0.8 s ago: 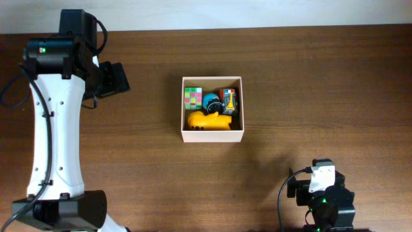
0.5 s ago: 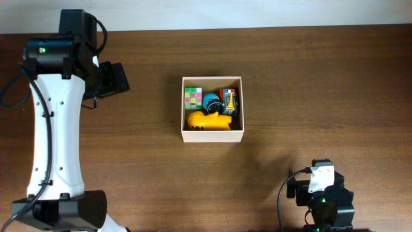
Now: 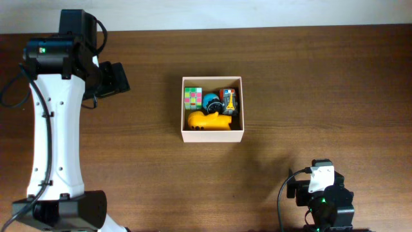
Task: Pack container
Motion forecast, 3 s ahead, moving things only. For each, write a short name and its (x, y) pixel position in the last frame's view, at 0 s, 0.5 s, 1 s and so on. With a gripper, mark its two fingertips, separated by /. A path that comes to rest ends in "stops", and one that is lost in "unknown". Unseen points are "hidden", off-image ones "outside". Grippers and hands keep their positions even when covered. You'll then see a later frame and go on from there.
robot's left gripper: (83, 99)/(121, 88) (45, 84)/(91, 68) (80, 135)/(120, 129) (101, 167)/(134, 162) stops

